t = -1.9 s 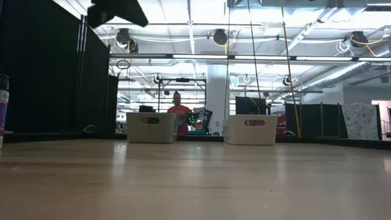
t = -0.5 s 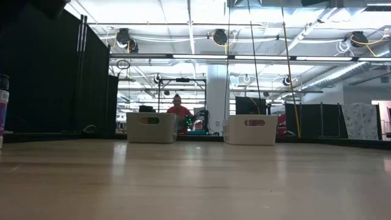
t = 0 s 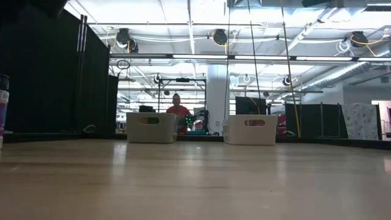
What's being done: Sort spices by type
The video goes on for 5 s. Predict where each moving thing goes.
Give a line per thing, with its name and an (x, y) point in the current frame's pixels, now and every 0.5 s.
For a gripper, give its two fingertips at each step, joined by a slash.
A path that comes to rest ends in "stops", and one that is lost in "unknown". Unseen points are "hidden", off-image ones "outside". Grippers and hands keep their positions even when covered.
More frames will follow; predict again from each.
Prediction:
spice bottle with purple label: (0, 112) (0, 112) (0, 112) (0, 112) (0, 112) (0, 112) (12, 105) (70, 78) (116, 73) (128, 78) (133, 83)
left gripper: outside outside (0, 60)/(1, 60) (0, 67)/(0, 67) (0, 79)/(1, 78) (0, 85)/(1, 85) (11, 81)/(13, 81) (66, 63)/(71, 61) (115, 61)/(117, 60) (127, 70)/(127, 68) (132, 77)/(134, 75)

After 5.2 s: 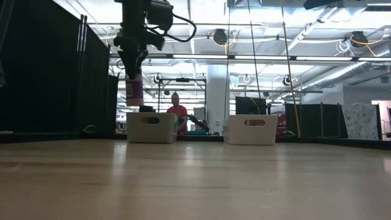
spice bottle with purple label: (134, 86) (138, 88) (136, 101) (139, 104) (142, 109) (144, 116) (143, 119) stops
left gripper: (132, 79)/(135, 77) (136, 81)/(139, 79) (134, 93)/(138, 91) (137, 96)/(141, 94) (140, 101)/(144, 98) (143, 105)/(148, 102) (139, 103)/(144, 100) (144, 93)/(149, 90) (167, 94)/(171, 93) (169, 114)/(172, 113) (173, 122)/(175, 121)

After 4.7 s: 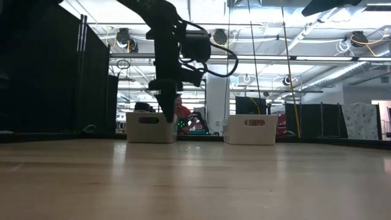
left gripper: (169, 122)/(172, 121) (175, 122)/(177, 120) (175, 121)/(177, 120) (170, 122)/(173, 121) (166, 122)/(169, 121) (169, 98)/(171, 96) (169, 18)/(172, 17) outside outside (121, 20)/(124, 17) (101, 20)/(104, 17)
right gripper: (304, 16)/(302, 13) (304, 16)/(302, 13) (304, 16)/(302, 13) (304, 16)/(302, 13) (304, 16)/(302, 13) (302, 15)/(300, 12) (295, 12)/(293, 9) outside outside outside outside

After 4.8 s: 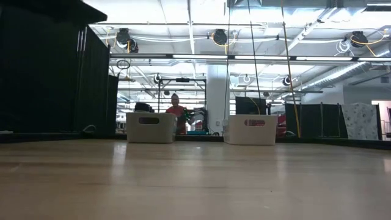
left gripper: (104, 20)/(107, 17) (97, 20)/(100, 17) (90, 19)/(93, 17) (84, 19)/(88, 16) (92, 31)/(95, 29) (97, 48)/(101, 46) (98, 53)/(102, 51) stops
right gripper: outside outside outside (301, 8)/(310, 0) (304, 18)/(312, 4) (304, 20)/(312, 7) (304, 21)/(312, 9) (302, 25)/(310, 12) (302, 27)/(307, 19) (299, 38)/(301, 36) (299, 47)/(299, 45)

